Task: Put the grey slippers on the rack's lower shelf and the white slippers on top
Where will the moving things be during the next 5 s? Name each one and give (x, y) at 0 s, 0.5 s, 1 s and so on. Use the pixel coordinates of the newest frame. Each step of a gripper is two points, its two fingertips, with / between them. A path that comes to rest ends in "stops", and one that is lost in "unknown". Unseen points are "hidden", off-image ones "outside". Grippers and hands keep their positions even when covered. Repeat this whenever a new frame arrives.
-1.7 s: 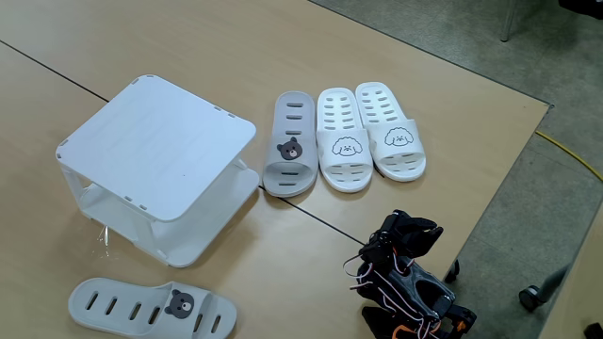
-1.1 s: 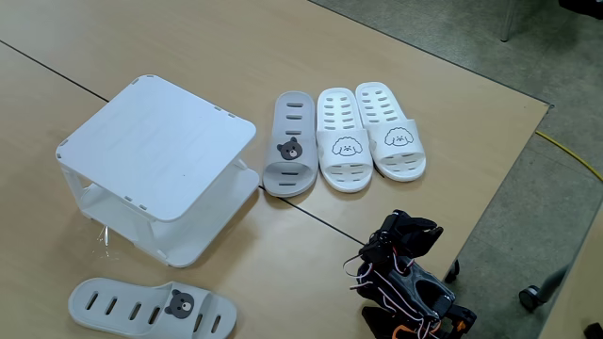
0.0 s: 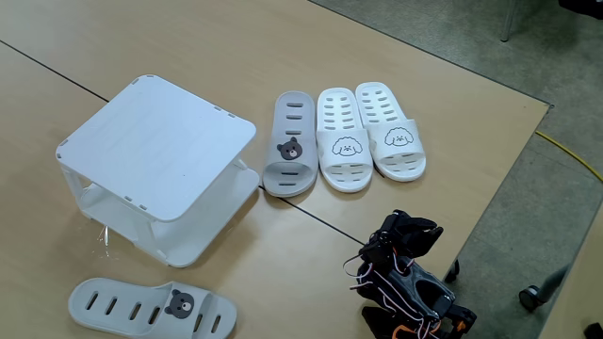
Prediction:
grey bear slipper: (153, 310) (153, 310) (153, 310) (153, 310) (153, 310) (153, 310) (153, 310) (153, 310) (153, 310) (153, 310) (184, 301)
gripper: (440, 222)/(440, 222) (440, 222)/(440, 222) (440, 222)/(440, 222) (440, 222)/(440, 222) (440, 222)/(440, 222) (381, 178)/(381, 178) (263, 208)/(263, 208) (232, 292)/(233, 303) (201, 306)/(206, 321) (164, 299)/(167, 313) (181, 281)/(181, 281)

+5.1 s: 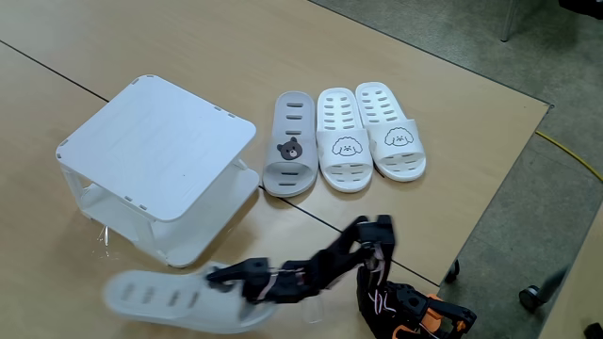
grey bear slipper: (191, 299) (218, 259) (194, 229) (157, 214) (149, 211) stops
grey bear slipper: (291, 145) (291, 145) (291, 145) (291, 145) (291, 145) (291, 145) (291, 145) (291, 145) (291, 145) (292, 140) (307, 148)
gripper: (202, 278)/(202, 278) (248, 225)/(248, 225) (197, 208)/(197, 209) (157, 186)/(157, 187) (161, 201)/(162, 216) (191, 206)/(195, 222) (257, 227)/(257, 227) (279, 167)/(277, 175) (286, 141)/(280, 154) (289, 132)/(289, 132) (313, 111)/(313, 111)

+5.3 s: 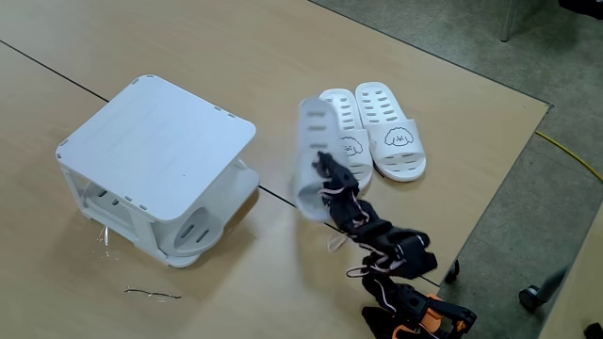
grey bear slipper: (321, 160) (275, 213) (229, 192) (191, 175) (193, 172) stops
white puppy slipper: (344, 140) (344, 140) (344, 140) (344, 140) (344, 140) (344, 140) (344, 140) (344, 140) (344, 140) (346, 101) (267, 149)
gripper: (318, 151)/(318, 152) (272, 202)/(272, 203) (238, 189)/(238, 190) (198, 160)/(198, 160) (210, 154)/(210, 170) (237, 163)/(238, 178) (298, 183)/(298, 184) (351, 159)/(349, 164) (351, 132)/(345, 144) (355, 90)/(355, 90) (316, 70)/(315, 70)

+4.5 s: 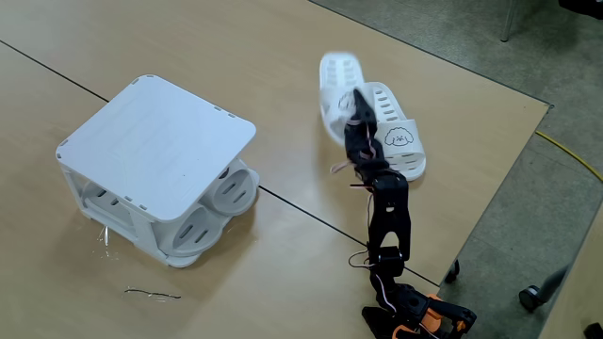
white puppy slipper: (346, 101) (267, 149) (191, 184) (139, 166) (131, 157) stops
white puppy slipper: (391, 132) (391, 132) (391, 132) (391, 132) (391, 132) (391, 132) (391, 132) (391, 132) (390, 130) (389, 109) (351, 76)
gripper: (355, 90)/(355, 90) (316, 70)/(315, 70) (202, 161)/(201, 162) (151, 140)/(151, 141) (149, 142)/(149, 162) (233, 125)/(232, 135) (306, 168)/(306, 168) (406, 158)/(401, 166) (408, 133)/(401, 144) (388, 112)/(388, 112) (394, 42)/(394, 43)

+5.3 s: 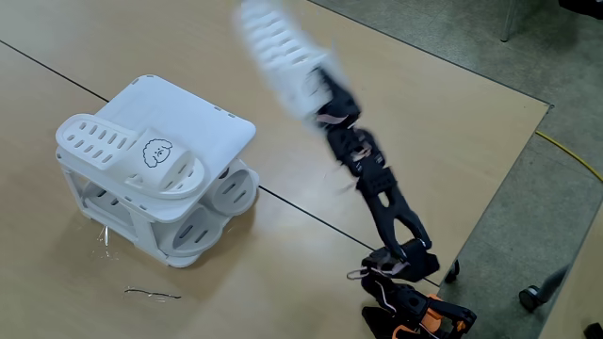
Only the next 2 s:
white puppy slipper: (293, 65) (199, 100) (177, 121) stops
gripper: (316, 65)/(315, 66) (226, 87)/(226, 88) (188, 104)/(187, 112) (202, 110)/(201, 132) (282, 120)/(282, 120)

